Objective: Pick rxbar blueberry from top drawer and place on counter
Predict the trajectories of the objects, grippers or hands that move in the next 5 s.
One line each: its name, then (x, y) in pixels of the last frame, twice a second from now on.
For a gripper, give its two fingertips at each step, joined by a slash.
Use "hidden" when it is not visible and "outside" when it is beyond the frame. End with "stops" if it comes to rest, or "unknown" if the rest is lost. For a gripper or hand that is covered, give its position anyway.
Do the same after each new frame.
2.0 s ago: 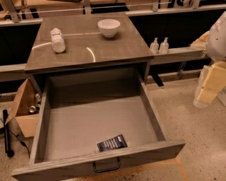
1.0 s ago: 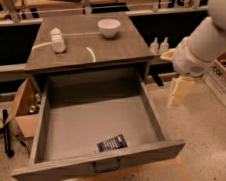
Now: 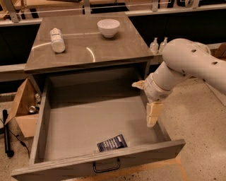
robot gripper with yellow fingers: (132, 85)/(150, 126) (130, 86)/(147, 126) (124, 88)/(137, 127) (116, 93)/(128, 130) (111, 98)/(122, 136) (106, 104)/(117, 141) (102, 110)/(111, 147) (102, 111)/(112, 149) (104, 113)/(114, 150) (105, 115)/(115, 151) (104, 116)/(114, 151)

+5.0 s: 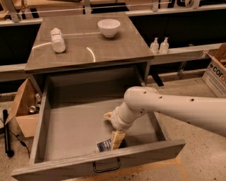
dark blue RXBAR blueberry bar: (112, 144) (109, 138) (107, 131) (108, 128) (108, 127) (110, 125) (112, 126) stops
robot gripper with yellow fingers: (104, 116)/(114, 151) (105, 124)/(109, 144) (104, 123)/(107, 136) (104, 127)/(106, 132) (105, 125)/(107, 130) (107, 119)/(109, 123) (111, 109)/(112, 112) (113, 103)/(114, 107) (113, 101)/(115, 113) (111, 101)/(114, 124) (109, 101)/(113, 136)

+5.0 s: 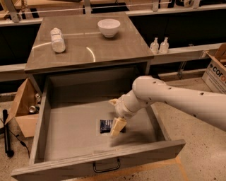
dark blue RXBAR blueberry bar: (112, 126) (112, 126) (112, 126) (112, 126) (112, 126) (113, 127) (113, 129) (118, 117) (120, 106) (123, 94) (127, 80)
robot gripper with yellow fingers: (109, 101)/(113, 136) (109, 103)/(113, 141) (110, 106)/(113, 146) (110, 109)/(114, 145) (109, 113)/(112, 143) (108, 118)/(109, 137) (108, 121)/(109, 134) (112, 109)/(112, 122) (115, 98)/(115, 110) (118, 86)/(118, 98) (122, 72)/(122, 84)

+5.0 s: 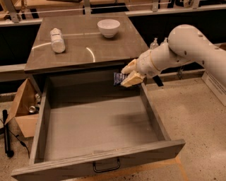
dark blue RXBAR blueberry bar: (127, 80) (127, 70) (126, 61) (123, 54) (117, 49) (111, 45) (104, 43) (102, 42) (102, 46) (102, 50) (102, 50)
robot gripper with yellow fingers: (122, 72)/(122, 84) (121, 63)/(122, 75) (120, 53)/(121, 66) (117, 46)/(118, 59) (111, 41)/(113, 53) (105, 37)/(106, 49) (99, 35)/(100, 46) (97, 35)/(97, 46) (100, 29)/(100, 50) (107, 22)/(106, 55) (119, 20)/(117, 54)

